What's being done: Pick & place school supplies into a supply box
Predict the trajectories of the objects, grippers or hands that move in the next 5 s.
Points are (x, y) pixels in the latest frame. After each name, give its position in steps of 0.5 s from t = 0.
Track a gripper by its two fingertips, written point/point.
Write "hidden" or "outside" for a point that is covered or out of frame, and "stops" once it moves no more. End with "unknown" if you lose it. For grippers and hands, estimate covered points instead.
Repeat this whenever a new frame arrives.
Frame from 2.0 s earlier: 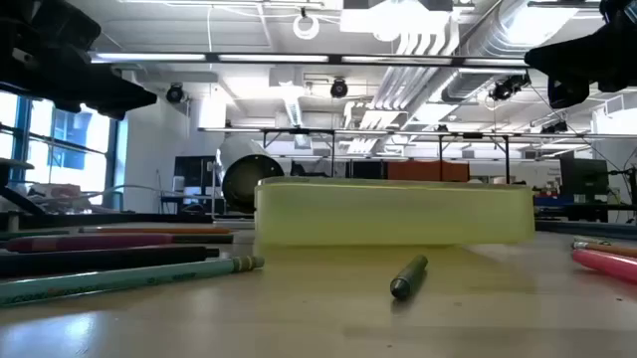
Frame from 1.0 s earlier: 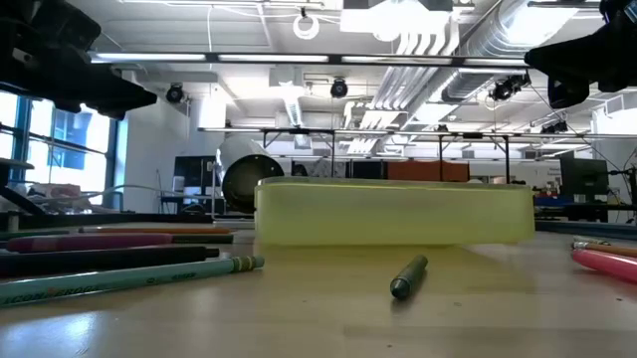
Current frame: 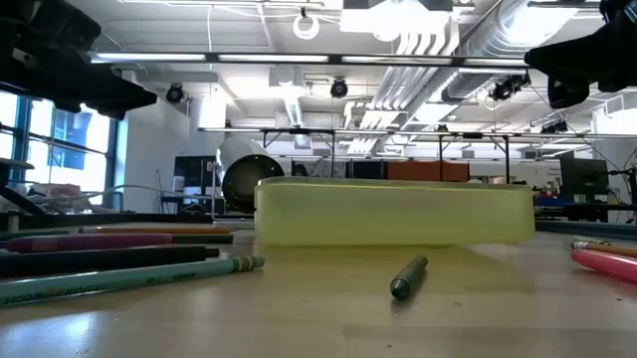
robot's left gripper: (156, 97)/(140, 89) (156, 97)/(140, 89) (156, 97)/(140, 89) (156, 97)/(140, 89) (157, 88)/(142, 79) (166, 76)/(158, 60) (172, 75)/(169, 57) (176, 104)/(179, 92) (175, 107)/(179, 95) (176, 99)/(179, 88) (176, 64)/(179, 51)
robot's right gripper: (527, 58)/(527, 58) (527, 58)/(527, 58) (527, 58)/(527, 58) (527, 58)/(527, 58) (527, 58)/(527, 58) (525, 55)/(525, 55) (512, 58)/(512, 58) (511, 64)/(511, 64) (513, 42)/(513, 42) (510, 43)/(509, 45) (474, 96)/(477, 100)

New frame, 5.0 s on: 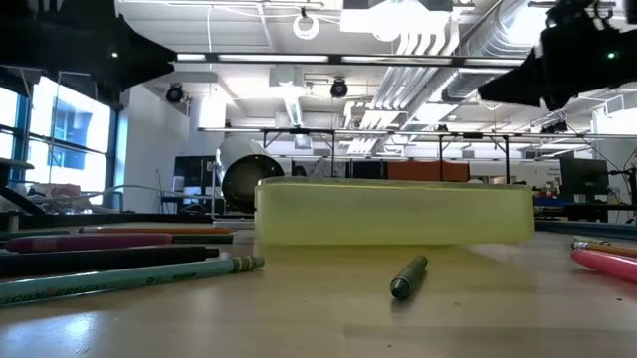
yellow pen: hidden hidden hidden hidden hidden (472, 185) (430, 175) (400, 186) hidden hidden hidden
robot's left gripper: (176, 64)/(179, 51) (175, 61)/(178, 48) (177, 57)/(180, 44) (173, 48)/(174, 39) (182, 67)/(184, 63) (182, 66)/(186, 62) (183, 66)/(186, 62) (183, 66)/(186, 62) (175, 77)/(171, 66) (125, 183)/(118, 176) (105, 253)/(94, 256)
robot's right gripper: (474, 96)/(477, 100) (484, 183)/(491, 183) (492, 226)/(500, 221) (487, 230)/(495, 226) (493, 249)/(499, 244) (502, 216)/(503, 215) (407, 152)/(407, 153) (425, 207)/(420, 208) (382, 175)/(376, 177) (358, 98)/(355, 103) (361, 81)/(359, 86)

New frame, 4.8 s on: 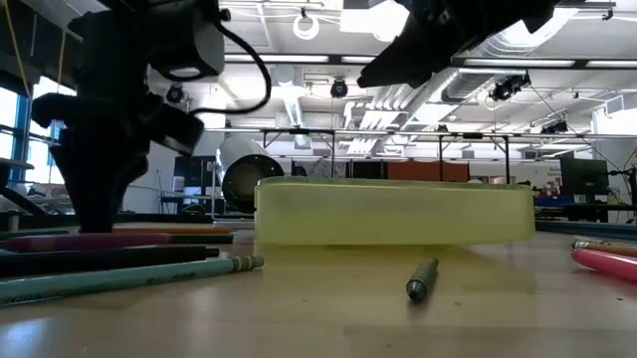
translucent yellow supply box: (394, 211) (394, 211) (397, 211) (408, 211) (420, 212) (428, 212) (410, 210) (336, 211) (300, 228) stops
maroon pen: (87, 243) (92, 224) (113, 204) (195, 178) (278, 151) (359, 122) (414, 105) (383, 161) hidden hidden hidden
dark green crayon: (194, 239) (194, 239) (194, 239) (194, 239) (194, 239) (194, 239) (194, 239) (187, 238) (164, 235) stops
robot's left gripper: (104, 240)/(94, 240) (109, 254)/(106, 256) (146, 188)/(145, 188) (325, 101)/(326, 100) (388, 120)/(389, 119) (382, 78)/(383, 77) (433, 97)/(433, 95) (389, 161)/(390, 160) (377, 176)/(376, 176) (303, 109)/(300, 106) (220, 42)/(219, 39)
robot's right gripper: (360, 78)/(358, 83) (361, 81)/(358, 85) (361, 81)/(359, 85) (431, 74)/(428, 84) (457, 84)/(454, 93) (458, 86)/(455, 94) (478, 106)/(478, 114) (481, 110)/(480, 117) (480, 109)/(479, 116) (480, 109)/(479, 116) (476, 107)/(475, 113)

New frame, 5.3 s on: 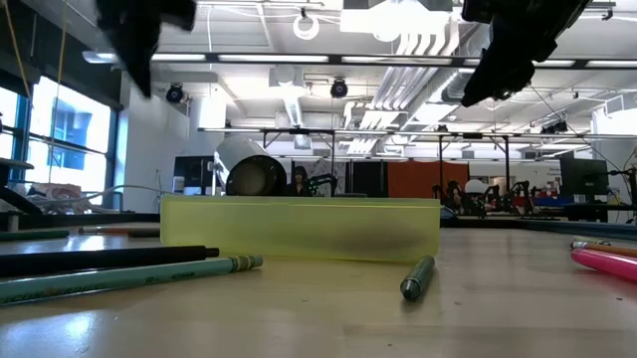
robot's left gripper: (152, 103)/(151, 102) (160, 195)/(160, 196) (186, 199)/(188, 200) (192, 212)/(196, 219) (202, 226)/(206, 229) (184, 246)/(188, 249) (186, 244)/(192, 247) (207, 246)/(218, 249) (203, 254)/(213, 254) stops
robot's right gripper: (464, 95)/(462, 103) (458, 89)/(456, 97) (454, 84)/(451, 91) (454, 84)/(450, 91) (454, 84)/(450, 90) (453, 83)/(449, 89) (453, 83)/(448, 89) (445, 73)/(439, 78) (441, 68)/(434, 71) stops

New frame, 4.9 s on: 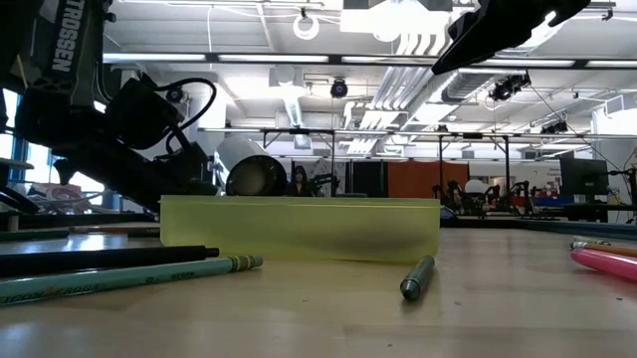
orange pen: (145, 230) (140, 232) (135, 233) (135, 233) (135, 233) (135, 233) (135, 233) (135, 233) (130, 233) (135, 229) (167, 220)
dark green pen: (28, 236) (28, 236) (28, 236) (28, 236) (28, 236) (28, 236) (28, 236) (28, 236) (23, 238) (10, 242) hidden
robot's left gripper: (204, 251)/(211, 254) (217, 250)/(218, 250) (215, 228)/(215, 228) (214, 211)/(218, 209) (180, 232)/(184, 229) (174, 248)/(179, 248) (180, 255)/(186, 256) (166, 256)/(173, 258) (166, 256)/(172, 257) (180, 249)/(182, 250) (231, 205)/(233, 205)
robot's right gripper: (441, 67)/(434, 71) (441, 67)/(434, 71) (441, 66)/(433, 70) (439, 64)/(432, 68) (436, 60)/(429, 65) (435, 59)/(429, 64) (436, 60)/(428, 63) (435, 58)/(427, 61) (437, 57)/(428, 60) (447, 47)/(436, 54) (447, 47)/(437, 55)

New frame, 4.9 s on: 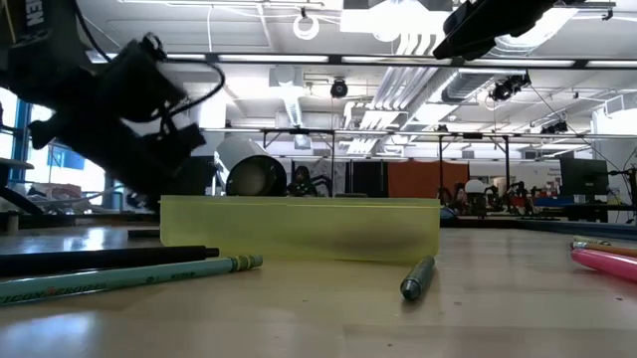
orange pen: (163, 218) (176, 225) (194, 225) stops
yellow crayon: (593, 242) (593, 242) (593, 242) (593, 242) (593, 242) (593, 242) (593, 242) (593, 242) (593, 242) (594, 242) (547, 230)
robot's left gripper: (216, 226)/(219, 226) (278, 125)/(279, 124) (306, 100)/(312, 93) (316, 79)/(321, 73) stops
robot's right gripper: (447, 47)/(436, 55) (450, 44)/(438, 53) (447, 50)/(436, 59) (530, 124)/(523, 138) (578, 171)/(588, 171) (552, 169)/(565, 169) (568, 204)/(577, 201) (570, 216)/(578, 213) (570, 223)/(586, 216) (571, 253)/(588, 250) (538, 242)/(540, 241)

